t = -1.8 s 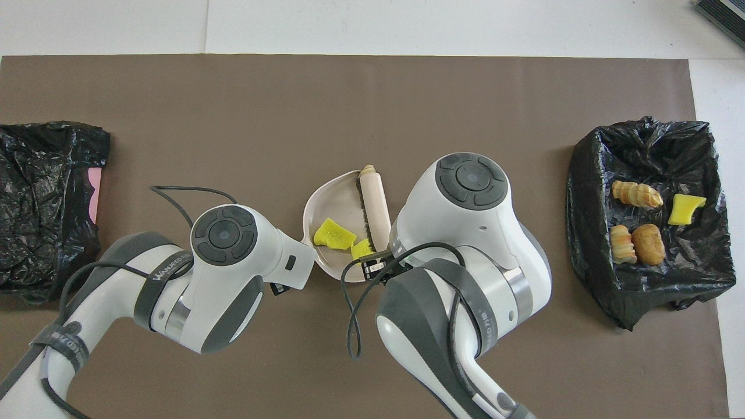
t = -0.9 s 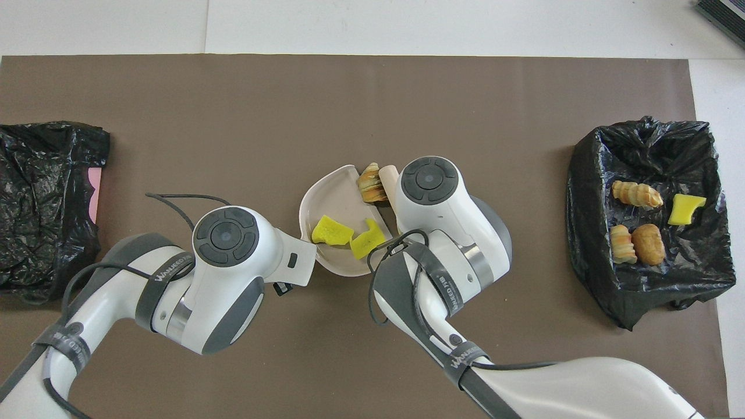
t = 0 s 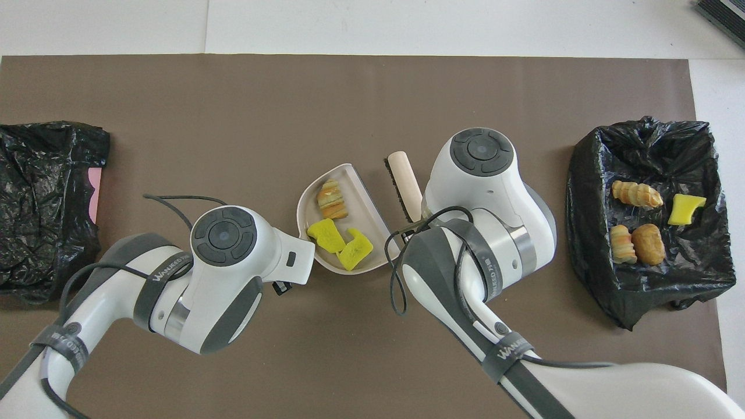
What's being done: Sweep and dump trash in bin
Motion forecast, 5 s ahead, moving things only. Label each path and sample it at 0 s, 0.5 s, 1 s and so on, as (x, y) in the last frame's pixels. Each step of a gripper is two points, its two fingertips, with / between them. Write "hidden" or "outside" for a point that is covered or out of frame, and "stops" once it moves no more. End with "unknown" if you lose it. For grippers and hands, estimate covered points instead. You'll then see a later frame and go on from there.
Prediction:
beige dustpan: (329, 223) (267, 205) (157, 196) (32, 198) (2, 203) hidden hidden hidden hidden hidden (44, 161)
beige hand brush: (421, 218) (410, 243) (379, 308) (351, 333) stops
croissant piece: (332, 199) (263, 178) (148, 168) (14, 172) hidden hidden (26, 187) (19, 194) stops
yellow sponge chunk: (326, 235) (263, 218) (155, 208) (17, 216) hidden hidden hidden hidden hidden hidden hidden
notched yellow sponge piece: (355, 248) (298, 226) (196, 210) (56, 214) (12, 216) hidden (13, 233) stops
robot's left gripper: (276, 267)/(268, 254) (207, 254)/(195, 243) (93, 266)/(78, 256) outside outside outside outside outside outside outside outside
robot's right gripper: (439, 242)/(428, 246) (441, 271)/(428, 274) (390, 342)/(377, 344) (358, 365)/(345, 366) (362, 363)/(342, 364) (388, 341)/(339, 343) (450, 289)/(394, 297) (545, 231)/(485, 247) (646, 193)/(580, 205) (700, 187)/(629, 192) (727, 188)/(654, 190)

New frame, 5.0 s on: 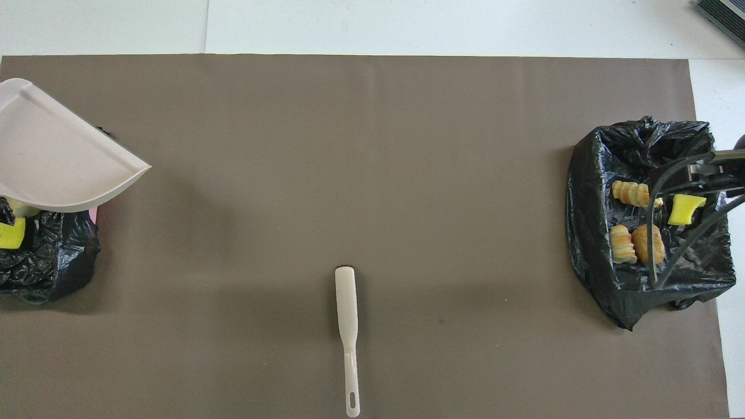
beige dustpan: (44, 161) (195, 160) (288, 155) (352, 151) (365, 156) (377, 170) stops
robot's left gripper: outside (182, 240)/(160, 238) (298, 219)/(280, 220) (369, 212)/(353, 214) (384, 220)/(369, 222) (388, 222)/(373, 224) (389, 215)/(345, 221) (332, 216)/(285, 222) (234, 227)/(181, 229) (163, 229)/(108, 234) (110, 223)/(52, 228)
robot's right gripper: (727, 188)/(654, 190) (744, 191)/(673, 188) outside/(677, 208) stops

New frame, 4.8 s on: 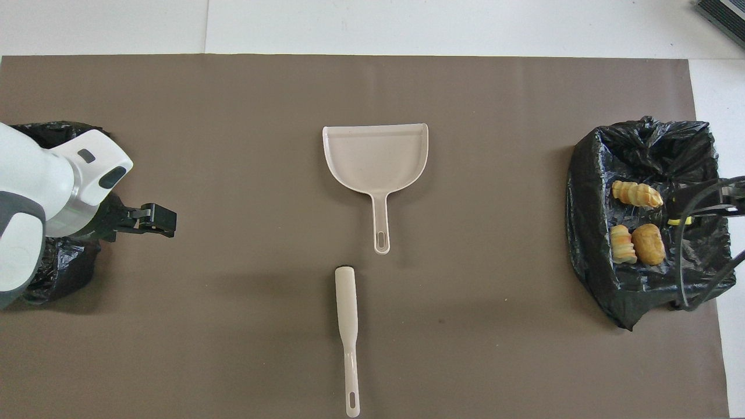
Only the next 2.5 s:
robot's left gripper: (131, 229)/(75, 233) (82, 218)/(17, 223) (65, 229)/outside (70, 229)/outside (65, 217)/outside (65, 216)/outside

